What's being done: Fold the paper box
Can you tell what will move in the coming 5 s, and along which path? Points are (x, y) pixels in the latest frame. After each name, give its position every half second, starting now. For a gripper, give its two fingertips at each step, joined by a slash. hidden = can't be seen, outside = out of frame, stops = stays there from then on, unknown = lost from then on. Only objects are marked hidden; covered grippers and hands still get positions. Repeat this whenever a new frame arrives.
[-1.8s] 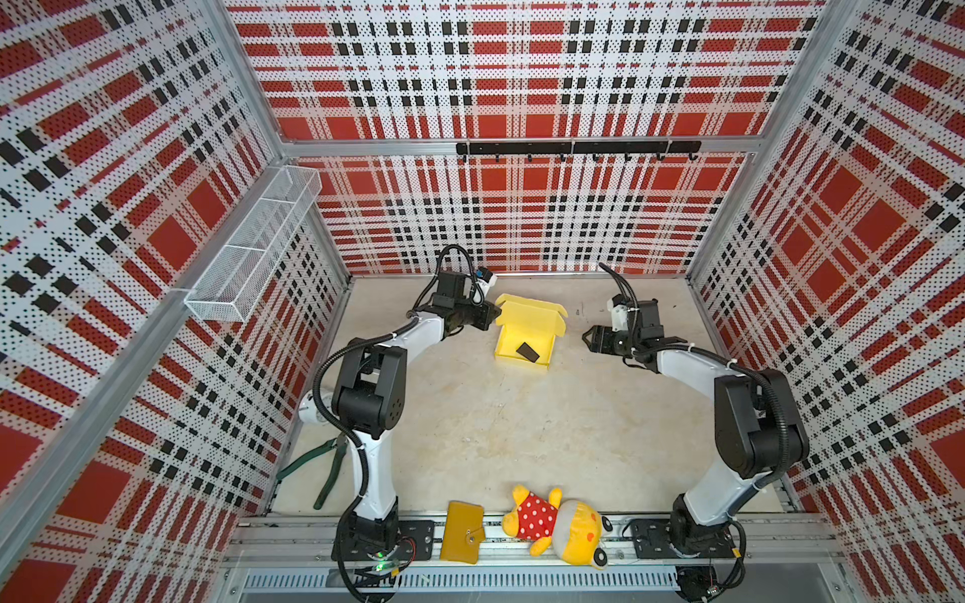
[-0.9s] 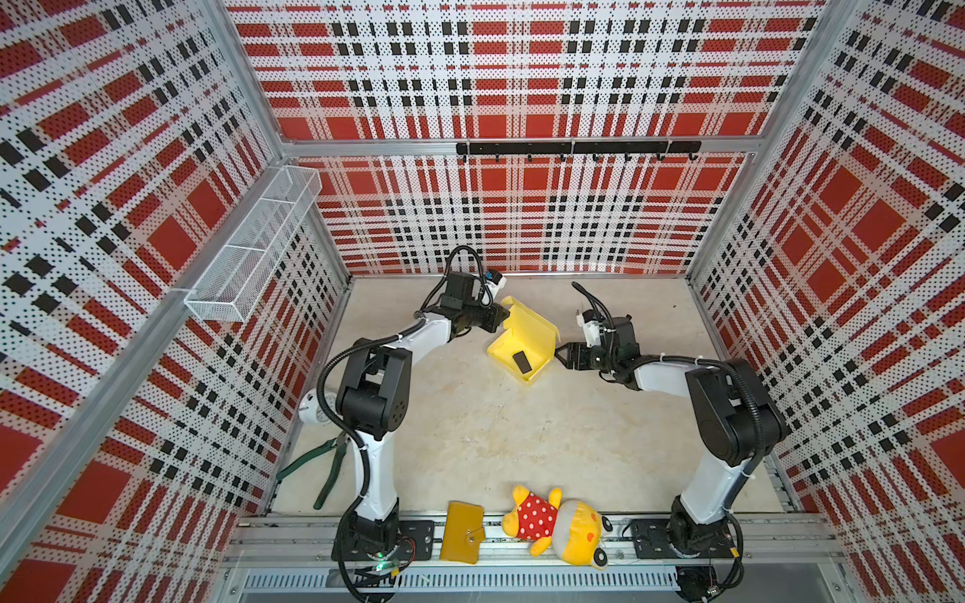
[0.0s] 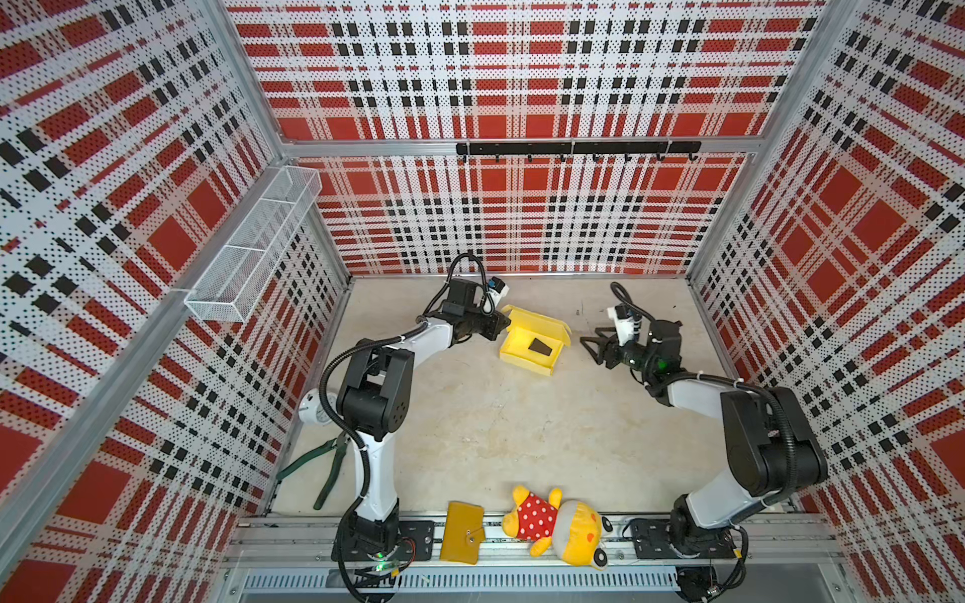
yellow paper box: (534, 339) (532, 341) (524, 346) (518, 350) (516, 352) (516, 353) (515, 347) (506, 337) (504, 334) (504, 332) (512, 329)
small black block: (540, 347) (540, 347) (536, 354) (532, 360) (529, 363) (527, 366) (528, 365) hidden hidden hidden (526, 344)
robot's left gripper: (509, 321)/(511, 322) (509, 321)/(510, 322) (508, 322)/(510, 323) (508, 323)/(510, 324) (514, 322)/(515, 323) (512, 322)/(514, 323) (511, 323)/(513, 324) (503, 338)/(505, 338) (478, 291)/(490, 298) (483, 288)/(497, 297) (479, 297)/(494, 305)
robot's right gripper: (580, 339)/(594, 331) (566, 325)/(578, 317) (556, 349)/(565, 342) (548, 362)/(557, 355) (543, 358)/(552, 350) (538, 380)/(547, 370) (537, 367)/(545, 359) (534, 370)/(541, 363) (530, 366)/(541, 356) (501, 355)/(526, 339) (528, 337)/(553, 327)

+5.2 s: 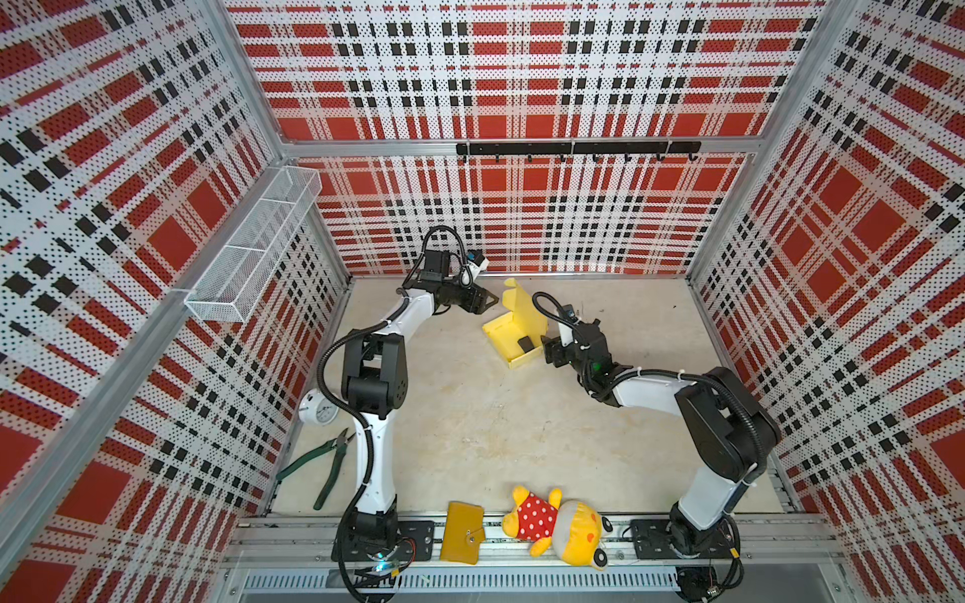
yellow paper box: (516, 327) (520, 332) (519, 332) (520, 332) (525, 328) (528, 327) (529, 329) (529, 332) (521, 339) (516, 344) (514, 347)
robot's left gripper: (484, 290)/(498, 300) (494, 293)/(507, 304) (493, 306)/(500, 312) (495, 307)/(499, 311) (499, 309)/(500, 310) (505, 312)/(505, 313) stops
robot's right gripper: (542, 337)/(567, 328) (562, 348)/(586, 339) (564, 329)/(585, 322) (556, 336)/(573, 328) (554, 338)/(570, 329) (542, 346)/(557, 336) (582, 296)/(599, 292) (557, 319)/(570, 315) (550, 344)/(562, 338) (545, 357)/(558, 348) (544, 352)/(556, 343)

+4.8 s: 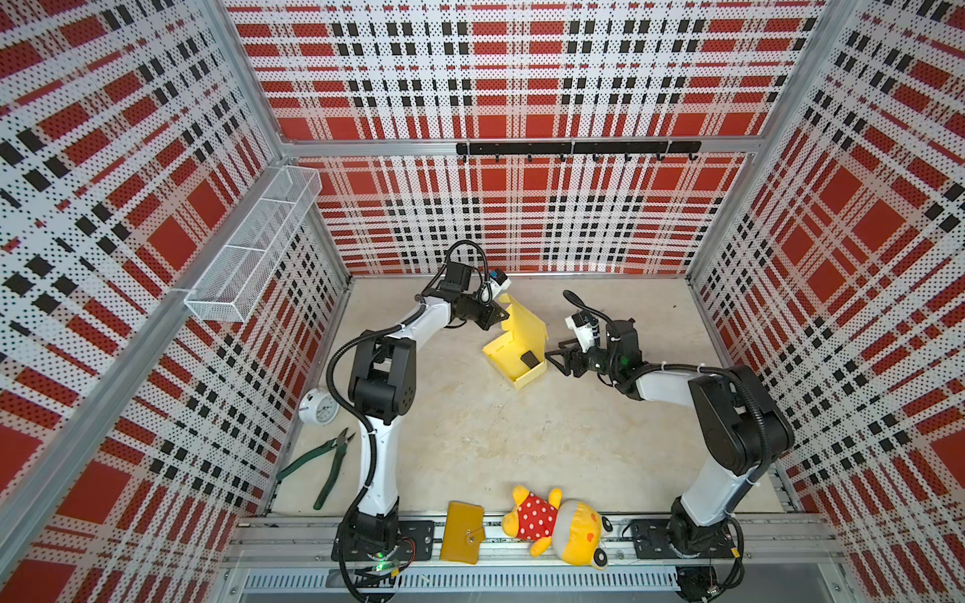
yellow paper box: (516, 344) (513, 353) (514, 354) (513, 354) (509, 356) (504, 359) stops
robot's left gripper: (509, 316)/(509, 316) (512, 322)/(512, 322) (515, 323)/(515, 324) (515, 323)/(515, 324) (514, 327)/(514, 327) (511, 330)/(512, 330) (501, 331)/(501, 331) (496, 341)/(497, 341) (489, 347)/(493, 348) (468, 344)/(477, 344) (471, 341)/(487, 335)
robot's right gripper: (546, 355)/(558, 346) (538, 352)/(550, 342) (537, 360)/(547, 349) (536, 366)/(545, 356) (529, 369)/(536, 358) (520, 377)/(527, 365) (517, 377)/(524, 366) (519, 383)/(526, 372) stops

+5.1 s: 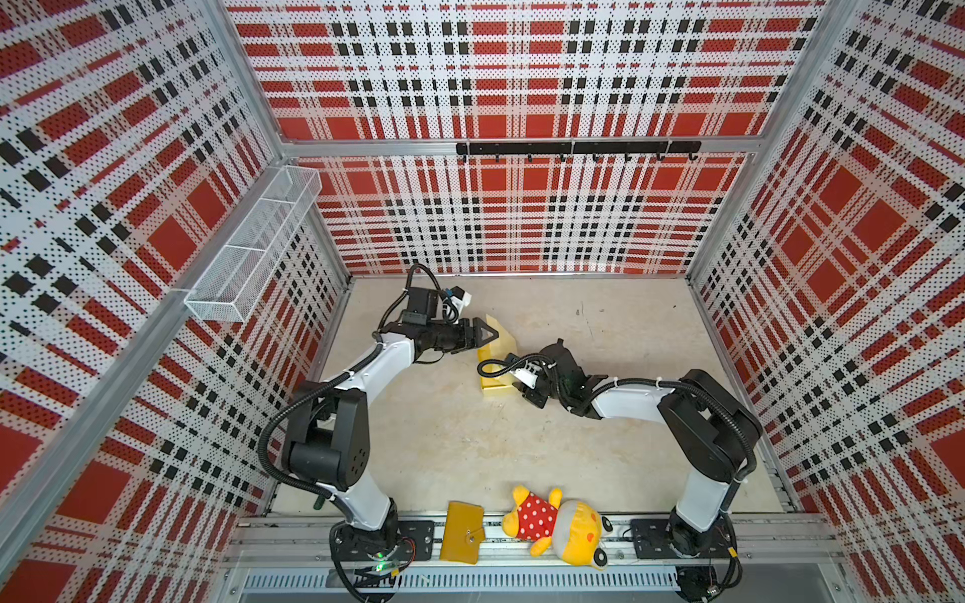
yellow paper box: (498, 356) (498, 356) (496, 357) (492, 363) (488, 370) (485, 375) (484, 377) (484, 381) (491, 383) stops
robot's left gripper: (479, 339)/(496, 335) (479, 349)/(496, 343) (470, 354)/(488, 348) (465, 363)/(483, 356) (461, 367)/(479, 359) (453, 369)/(473, 361) (466, 339)/(473, 338) (477, 355)/(482, 353) (471, 366)/(480, 364) (472, 367)/(481, 366) (460, 354)/(478, 354)
robot's right gripper: (514, 385)/(519, 374) (513, 385)/(519, 374) (513, 386)/(518, 375) (508, 383)/(514, 372) (494, 373)/(502, 363) (492, 380)/(499, 370) (493, 382)/(500, 372) (502, 387)/(509, 376) (521, 381)/(530, 370) (509, 385)/(517, 374) (507, 389)/(515, 377)

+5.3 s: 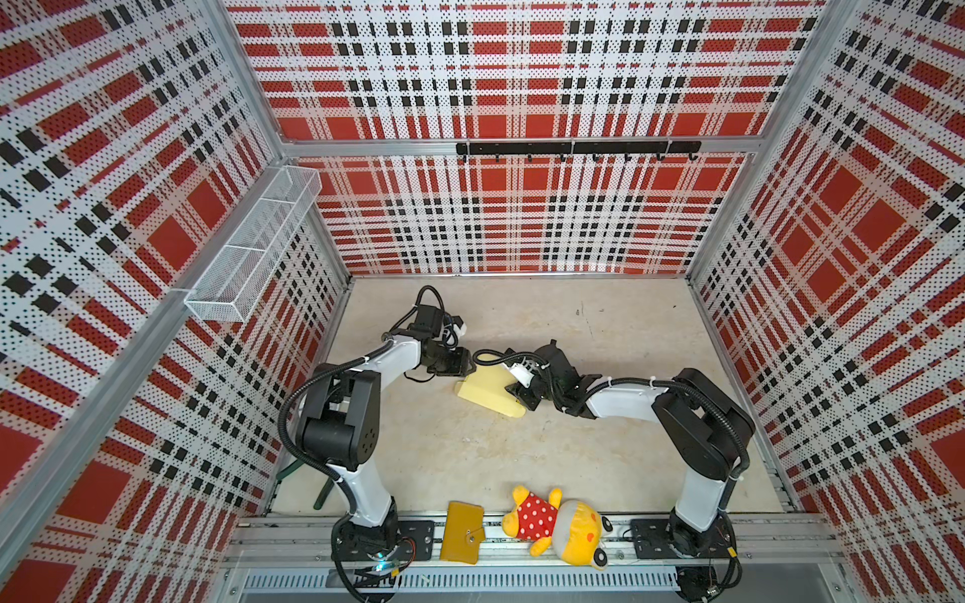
yellow paper box: (493, 387) (494, 385) (498, 380) (497, 376) (494, 372) (492, 371) (492, 370) (492, 367) (487, 363) (483, 365) (483, 373)
robot's left gripper: (463, 369)/(476, 369) (470, 374)/(474, 374) (471, 372)/(473, 372) (470, 367)/(472, 367) (471, 365)/(473, 365) (470, 363)/(472, 363) (468, 363)/(474, 363) (457, 354)/(474, 356) (417, 334)/(438, 333) (427, 333)/(446, 335) (432, 342)/(451, 346)
robot's right gripper: (508, 388)/(516, 376) (514, 385)/(522, 372) (531, 385)/(537, 357) (536, 396)/(535, 368) (526, 385)/(524, 359) (519, 383)/(515, 358) (514, 384)/(511, 364) (513, 384)/(512, 368) (505, 380)/(510, 364) (497, 386)/(506, 371) (497, 397)/(505, 382)

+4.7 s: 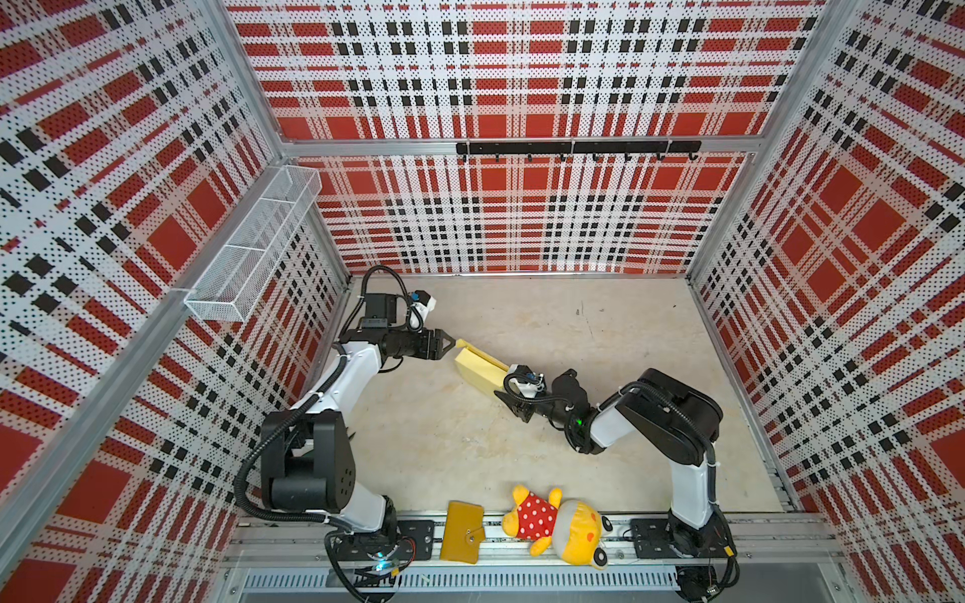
robot's left gripper: (435, 340)/(454, 343) (438, 346)/(457, 350) (447, 346)/(460, 348) (452, 348)/(467, 351) (453, 345)/(470, 352) (454, 347)/(471, 355) (459, 350)/(466, 353) stops
robot's right gripper: (495, 393)/(504, 378) (499, 395)/(507, 381) (499, 397)/(506, 384) (500, 395)/(507, 383) (501, 394)/(507, 381) (502, 392)/(508, 380) (503, 392)/(509, 379) (503, 392)/(509, 379) (503, 392)/(509, 379) (506, 393)/(516, 375) (529, 401)/(542, 384)

